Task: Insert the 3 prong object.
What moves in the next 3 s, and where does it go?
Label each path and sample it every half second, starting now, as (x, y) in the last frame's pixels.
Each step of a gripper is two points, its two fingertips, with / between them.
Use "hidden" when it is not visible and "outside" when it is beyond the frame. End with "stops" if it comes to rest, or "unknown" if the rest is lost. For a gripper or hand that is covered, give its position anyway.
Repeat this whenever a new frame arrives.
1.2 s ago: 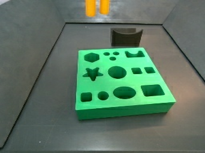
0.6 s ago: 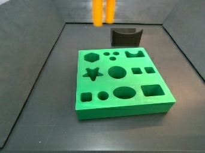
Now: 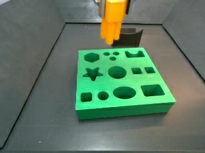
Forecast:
orange three-prong peg: (112, 19) (113, 26) (111, 32) (114, 38) (114, 41) (115, 44) (115, 45)
robot gripper: (101, 17)/(127, 13) (104, 26)/(126, 23) (104, 33)/(124, 29) (107, 39)/(126, 35) (108, 43)/(126, 38) (108, 46)/(127, 42) (109, 48)/(127, 44)

